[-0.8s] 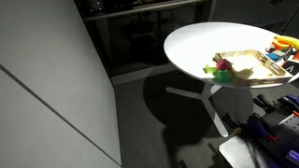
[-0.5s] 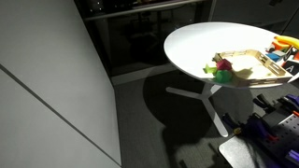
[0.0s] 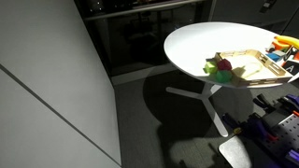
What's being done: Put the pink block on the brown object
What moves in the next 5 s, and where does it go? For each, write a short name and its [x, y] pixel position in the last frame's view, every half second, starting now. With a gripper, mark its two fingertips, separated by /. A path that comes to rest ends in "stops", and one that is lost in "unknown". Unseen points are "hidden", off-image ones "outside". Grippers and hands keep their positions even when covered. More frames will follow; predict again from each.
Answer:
robot gripper: [262, 12]/[269, 9] [247, 21]/[252, 18] [233, 31]/[236, 28] [232, 36]/[234, 32] [231, 44]/[233, 39] [230, 51]/[231, 46] [229, 57]/[230, 52] [229, 59]/[229, 55] [228, 61]/[228, 59] [227, 63]/[227, 61] [227, 65]/[227, 62]

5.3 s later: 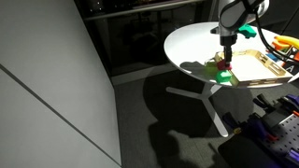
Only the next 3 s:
pink block: [224, 65] [225, 65] [228, 59] [240, 60] [241, 67] [242, 67] [244, 68]
robot gripper: [227, 67]/[228, 62] [228, 65]/[228, 61] [231, 59]/[232, 56] [244, 59]/[245, 56] [252, 61]/[255, 55] [253, 53]/[260, 48] [254, 44]/[266, 41]

